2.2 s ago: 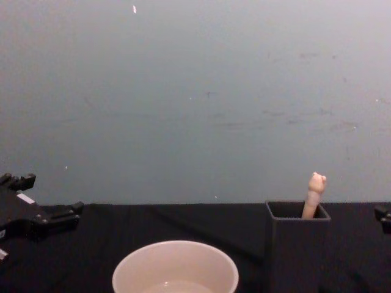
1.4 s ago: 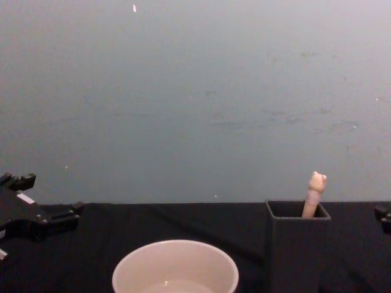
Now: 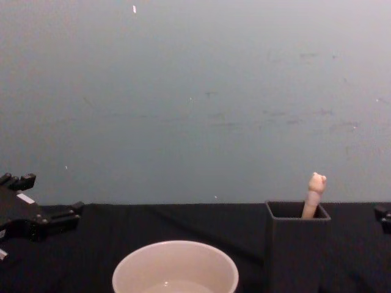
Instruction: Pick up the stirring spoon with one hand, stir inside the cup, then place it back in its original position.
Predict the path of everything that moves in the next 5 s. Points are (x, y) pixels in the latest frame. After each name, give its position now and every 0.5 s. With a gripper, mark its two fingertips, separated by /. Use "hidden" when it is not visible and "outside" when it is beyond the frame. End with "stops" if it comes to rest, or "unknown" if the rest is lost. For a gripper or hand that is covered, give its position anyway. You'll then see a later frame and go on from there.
metal spoon with beige handle: (301, 231) (301, 231) (301, 231) (301, 231) (301, 231) (303, 230) (304, 230) (305, 205) (306, 175) (291, 144) (259, 128)
robot's right gripper: (382, 212)/outside (372, 197)/outside (326, 201)/(368, 188) (296, 191)/(337, 182) (288, 187)/(329, 180) (291, 186)/(325, 180) (302, 184)/(316, 182) (304, 180)/(313, 179) (305, 140)/(314, 139) (310, 70)/(319, 70) (264, 66)/(273, 66)

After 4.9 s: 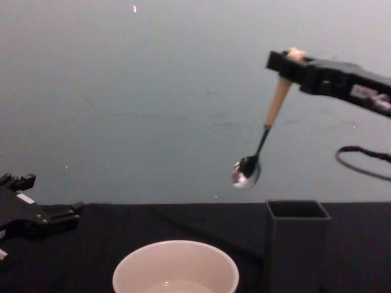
metal spoon with beige handle: (270, 119) (215, 162) (197, 213) (183, 236) (186, 237) (208, 239) (205, 251) (176, 245) (177, 230) (186, 232) (182, 242)
robot's right gripper: (275, 61)/(284, 61) (213, 100)/(222, 98) (189, 154)/(198, 149) (171, 182)/(180, 176) (171, 182)/(180, 176) (198, 181)/(206, 175) (195, 195)/(204, 188) (161, 189)/(171, 184) (168, 172)/(178, 168) (179, 173)/(189, 168) (205, 178)/(214, 172)

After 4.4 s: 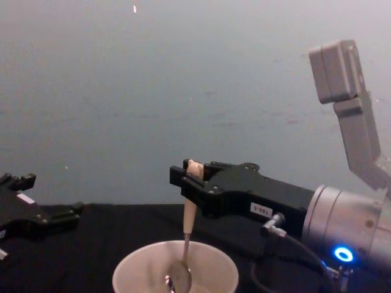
metal spoon with beige handle: (187, 230) (182, 240) (178, 250) (169, 246) (177, 227) (196, 225) (209, 239) (180, 252) (176, 234) (184, 225) (202, 233)
robot's right gripper: (177, 174)/(186, 169) (202, 176)/(211, 170) (190, 194)/(199, 187) (153, 189)/(163, 182) (167, 170)/(177, 165) (186, 167)/(196, 163) (203, 184)/(212, 178) (162, 194)/(172, 188) (153, 175)/(163, 170) (171, 168)/(181, 164) (193, 176)/(203, 171)

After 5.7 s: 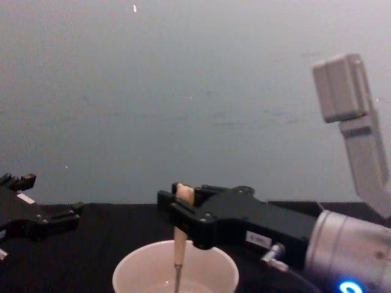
metal spoon with beige handle: (178, 256) (164, 233) (176, 226) (191, 204) (243, 131) (294, 119) (309, 148) (307, 177) (301, 206) (300, 222) (300, 225)
robot's right gripper: (167, 199)/(177, 193) (152, 177)/(162, 173) (168, 173)/(178, 169) (179, 152)/(189, 148) (237, 58)/(247, 56) (299, 53)/(309, 52) (318, 82)/(327, 80) (310, 117)/(320, 116) (299, 153)/(309, 152) (300, 169)/(310, 168) (299, 174)/(308, 173)

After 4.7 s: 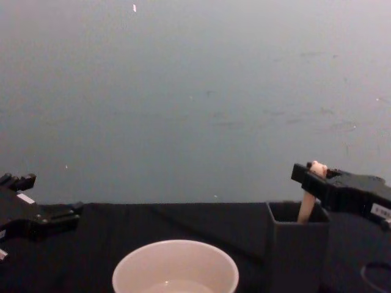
metal spoon with beige handle: (300, 225) (299, 226) (307, 231) stops
robot's right gripper: (300, 172)/(309, 171) (299, 174)/(308, 173) (291, 174)/(313, 171) (282, 175)/(323, 170) (333, 97)/(379, 98) (349, 195)/outside (343, 219)/(390, 210) stops

